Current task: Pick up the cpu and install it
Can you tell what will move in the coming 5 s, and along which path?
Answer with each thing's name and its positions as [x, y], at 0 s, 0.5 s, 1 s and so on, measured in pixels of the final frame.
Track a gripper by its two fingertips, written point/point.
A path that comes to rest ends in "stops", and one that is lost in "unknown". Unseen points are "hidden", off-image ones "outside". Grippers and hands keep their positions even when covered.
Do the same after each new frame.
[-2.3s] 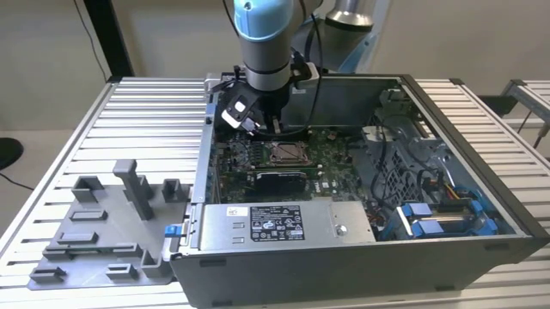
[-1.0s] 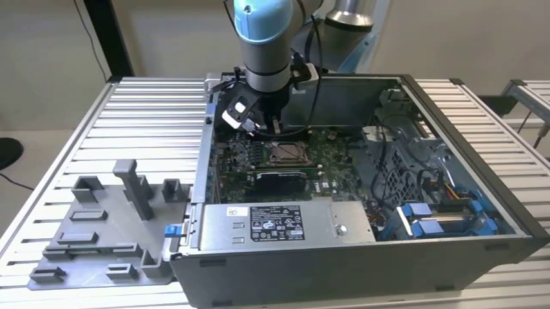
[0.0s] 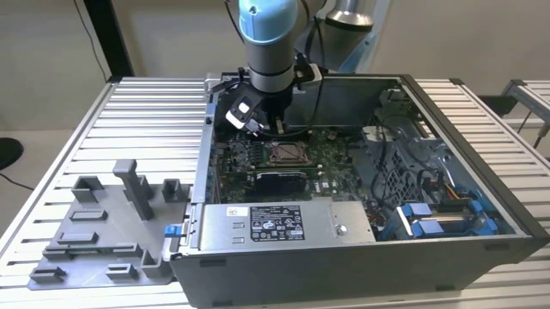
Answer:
gripper: [274, 133]/[274, 133] [276, 133]/[276, 133] [279, 133]/[279, 133] [282, 133]/[282, 133] [283, 134]/[283, 134] [285, 134]/[285, 134] [286, 135]/[286, 135] [287, 135]/[287, 135] stops

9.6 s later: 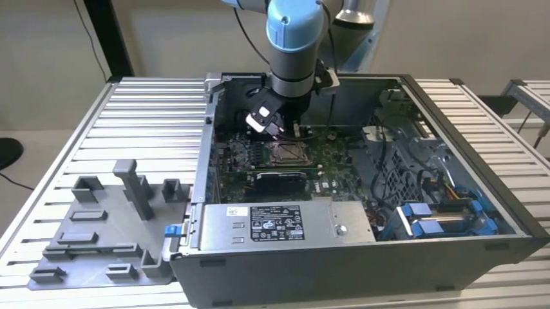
gripper: [287, 136]/[287, 136] [284, 134]/[284, 134] [279, 134]/[279, 134] [273, 132]/[273, 132] [269, 132]/[269, 132] stops

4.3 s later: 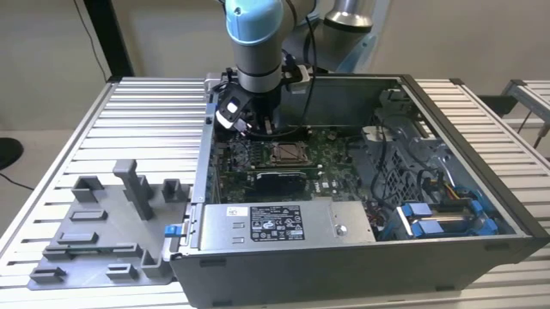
gripper: [264, 134]/[264, 134] [265, 134]/[265, 134] [265, 134]/[265, 134] [266, 135]/[266, 135] [268, 135]/[268, 135] [271, 136]/[271, 136] [273, 136]/[273, 136] [275, 136]/[275, 136] [278, 137]/[278, 137] [283, 137]/[283, 137] [284, 137]/[284, 137]

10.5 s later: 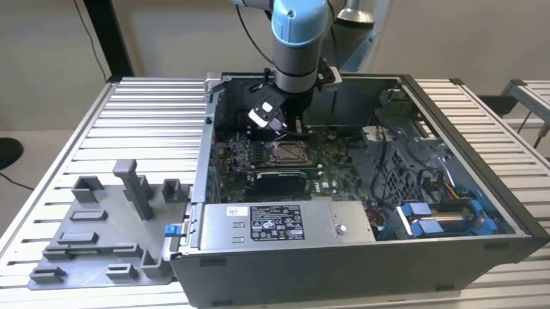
gripper: [288, 133]/[288, 133] [286, 131]/[286, 131] [285, 129]/[285, 129] [283, 126]/[283, 126] [278, 125]/[278, 125] [272, 125]/[272, 125] stops

